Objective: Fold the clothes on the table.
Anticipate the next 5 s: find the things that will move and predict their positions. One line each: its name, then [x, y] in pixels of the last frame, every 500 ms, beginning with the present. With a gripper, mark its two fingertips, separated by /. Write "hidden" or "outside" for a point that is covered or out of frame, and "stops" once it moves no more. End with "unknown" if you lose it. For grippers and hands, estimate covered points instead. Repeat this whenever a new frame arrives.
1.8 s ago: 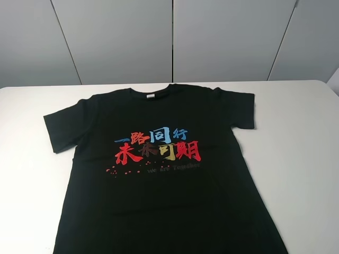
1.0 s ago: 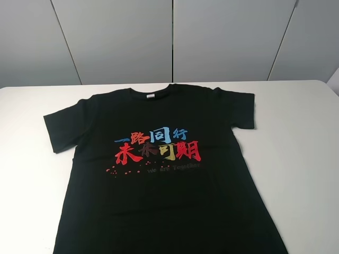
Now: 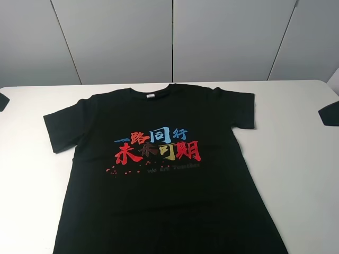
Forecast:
left gripper: [7, 102]/[0, 85] [55, 123]/[46, 98] [75, 149]/[71, 128] [77, 166]/[77, 147] [73, 176]/[76, 156] [73, 174]/[75, 159] [73, 170]/[74, 160] [73, 165]/[74, 161] stops
right gripper: [322, 122]/[319, 111] [275, 129]/[274, 119] [258, 153]/[261, 137] [253, 159]/[257, 141] [252, 158]/[256, 141] [251, 157]/[255, 140] [249, 156]/[254, 138] [247, 155]/[253, 137] [244, 159]/[249, 139] [233, 159]/[234, 141] [231, 167]/[231, 148]

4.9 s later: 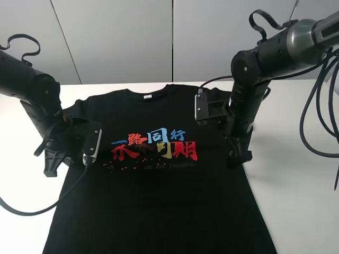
black printed T-shirt: [157, 171] [157, 171] [157, 171] [157, 171] [159, 171] [161, 169] [161, 160] [163, 145] [173, 111] [180, 78] [179, 83]
left gripper: [71, 166]/[73, 162] [71, 166]/[73, 162] [71, 166]/[73, 162] [71, 166]/[73, 162] [71, 166]/[73, 162] [74, 160]/[76, 157] [79, 134]/[80, 131] [82, 96]/[83, 93] [84, 59]/[85, 56] [93, 31]/[94, 28] [84, 48]/[85, 44]
right gripper: [231, 167]/[231, 148] [229, 166]/[229, 148] [229, 165]/[229, 149] [229, 163]/[228, 151] [230, 159]/[230, 153] [231, 152]/[230, 148] [235, 130]/[234, 126] [244, 101]/[242, 97] [261, 82]/[260, 78] [266, 53]/[265, 49] [266, 70]/[265, 67]

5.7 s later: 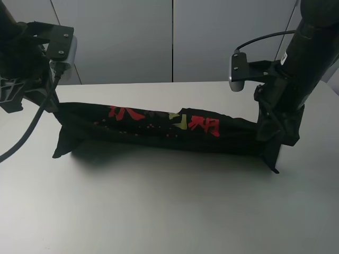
black printed T-shirt: [169, 131] [172, 139] [171, 138] [171, 139] [173, 137] [180, 136] stops
left gripper: [56, 111]/[57, 107] [68, 120]/[70, 117] [77, 119]/[79, 115] [88, 122]/[90, 118] [97, 121]/[98, 115] [92, 112]/[91, 102] [86, 118]/[92, 108] [80, 127]/[95, 119] [75, 137]/[99, 131] [76, 138]/[100, 132] [77, 139]/[100, 132]
right gripper: [261, 139]/[260, 135] [252, 127]/[251, 124] [252, 122]/[251, 119] [239, 126]/[238, 122] [234, 125]/[234, 121] [232, 117]/[234, 110] [234, 116]/[246, 111] [239, 116]/[261, 115] [243, 116]/[276, 119] [250, 119]/[283, 123] [255, 120]/[289, 123]

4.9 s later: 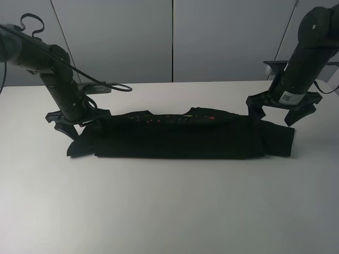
black printed T-shirt: [181, 135] [181, 135] [181, 135] [181, 135] [180, 135] [176, 135] [174, 135] [162, 132] [149, 129] [136, 129] [129, 134]
right gripper: [255, 121]/[288, 125] [253, 135]/[284, 134] [249, 139]/[280, 141] [247, 140]/[278, 143] [243, 141]/[272, 144] [240, 140]/[255, 142] [240, 141]/[246, 143] [212, 123]/[215, 125] [178, 100]/[181, 103] [145, 94]/[146, 97] [121, 106]/[123, 110]

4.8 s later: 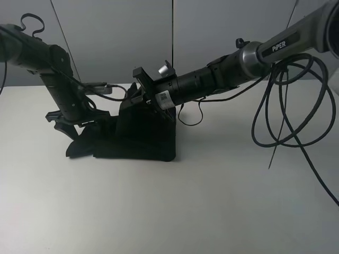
left gripper: [77, 139]/[100, 132] [77, 139]/[100, 132] [77, 139]/[100, 132] [76, 131]/[101, 123] [72, 110]/[99, 103] [66, 79]/[94, 75] [57, 73]/[86, 73] [51, 70]/[80, 72] outside outside outside
right gripper: [125, 102]/[127, 105] [115, 113]/[116, 116] [110, 116]/[111, 119] [108, 116]/[110, 121] [98, 110]/[109, 124] [81, 98]/[106, 129] [135, 83]/[163, 97] [172, 74]/[201, 76] outside outside outside

